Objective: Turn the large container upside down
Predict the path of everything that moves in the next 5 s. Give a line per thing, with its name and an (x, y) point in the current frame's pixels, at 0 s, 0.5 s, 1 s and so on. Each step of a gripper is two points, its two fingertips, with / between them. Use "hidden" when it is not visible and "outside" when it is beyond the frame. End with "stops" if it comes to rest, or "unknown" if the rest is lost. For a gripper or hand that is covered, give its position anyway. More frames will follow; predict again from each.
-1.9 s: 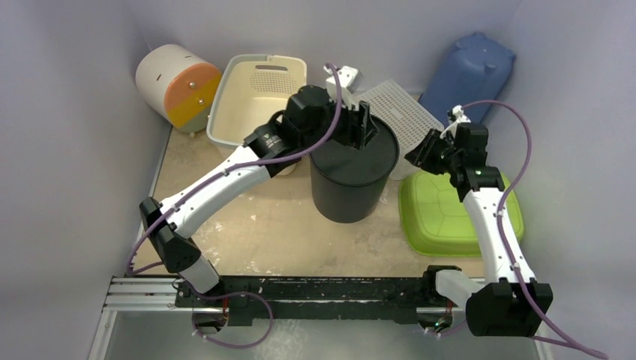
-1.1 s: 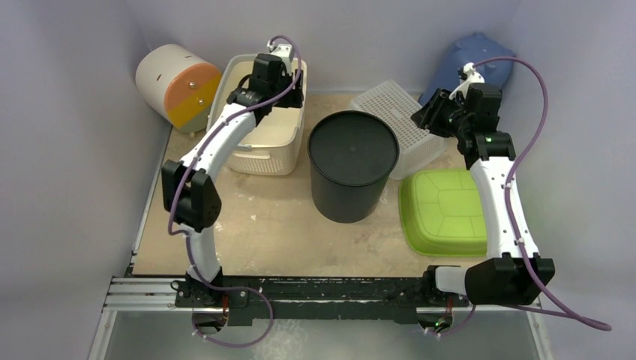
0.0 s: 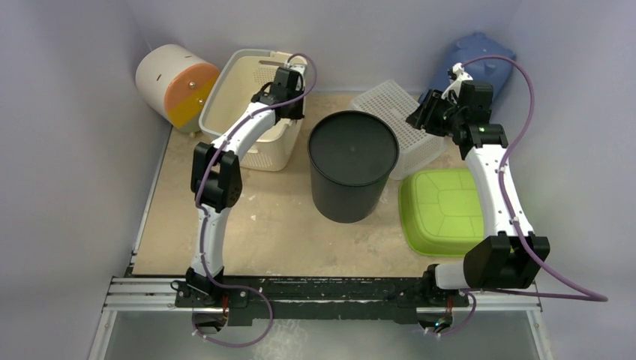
large cream perforated basket: (254, 110) (281, 99) (269, 102) (265, 105) (262, 108) (255, 111) (249, 110) (246, 105) (242, 101) (239, 103) (241, 106)
robot's left gripper: (300, 114)/(303, 114) (304, 81)/(307, 81) (267, 77)/(268, 75) (256, 85)/(258, 78) (237, 98)/(248, 85) (230, 87)/(231, 87) (226, 88)/(227, 88) (216, 87)/(217, 86) (208, 88)/(210, 87) (199, 92)/(212, 86) (202, 90)/(216, 83)
robot's right gripper: (409, 119)/(420, 122) (410, 118)/(421, 121) (410, 120)/(422, 123) (410, 121)/(422, 124) (408, 124)/(419, 127) (406, 127)/(417, 130) (405, 128)/(416, 131) (404, 130)/(415, 133) (402, 132)/(413, 135) stops

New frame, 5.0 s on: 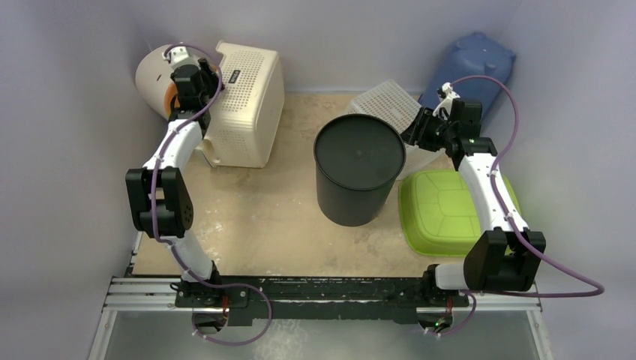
large cream perforated basket: (241, 106) (241, 108) (240, 108) (240, 108) (240, 108) (250, 108) (274, 111) (286, 110) (279, 101) (271, 104) (281, 117)
robot's left gripper: (204, 91)/(219, 84) (213, 95)/(231, 89) (209, 89)/(229, 84) (212, 84)/(233, 80) (216, 81)/(226, 79) (232, 82)/(233, 82) (276, 80)/(276, 79) (268, 81)/(269, 80) (240, 87)/(254, 80) (215, 94)/(233, 86) (220, 152)/(236, 147)
robot's right gripper: (401, 136)/(411, 139) (399, 137)/(409, 140) (398, 141)/(408, 144) (397, 143)/(407, 145) (398, 144)/(408, 147) (398, 145)/(408, 148) (398, 145)/(408, 148) (398, 145)/(408, 148) (397, 146)/(407, 149) (397, 148)/(406, 151) (395, 152)/(404, 155)

